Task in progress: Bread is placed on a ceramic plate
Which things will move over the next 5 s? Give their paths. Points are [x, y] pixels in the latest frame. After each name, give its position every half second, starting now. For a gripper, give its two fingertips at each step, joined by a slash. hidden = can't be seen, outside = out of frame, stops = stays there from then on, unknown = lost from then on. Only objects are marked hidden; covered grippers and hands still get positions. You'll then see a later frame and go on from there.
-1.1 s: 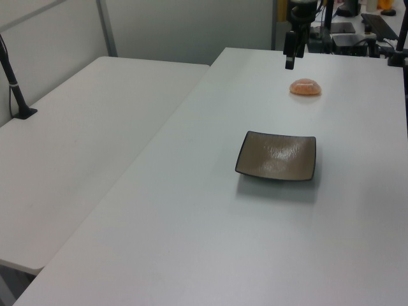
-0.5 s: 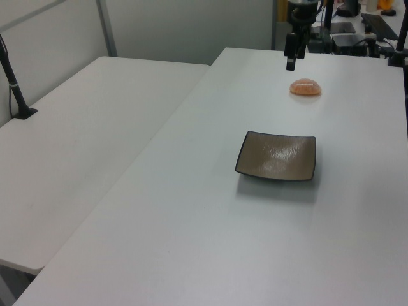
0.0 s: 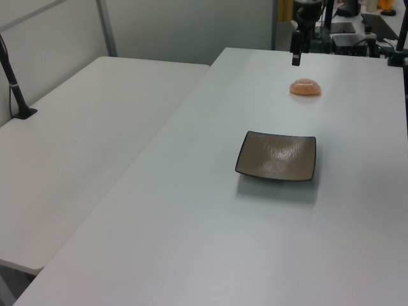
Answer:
bread roll: [305, 87] [305, 87] [305, 87] [305, 87] [305, 87] [301, 85] [287, 79] [275, 95] [271, 125] [277, 150] [277, 159]
gripper: [304, 54]/[296, 65] [310, 51]/[303, 63] [310, 57]/[305, 72] [307, 78]/[302, 93] [307, 82]/[304, 93] [304, 83]/[302, 88] [287, 74]/[284, 79] [274, 93]/[271, 98] [271, 121]/[267, 127] [278, 145]/[273, 154] [280, 138]/[271, 155]

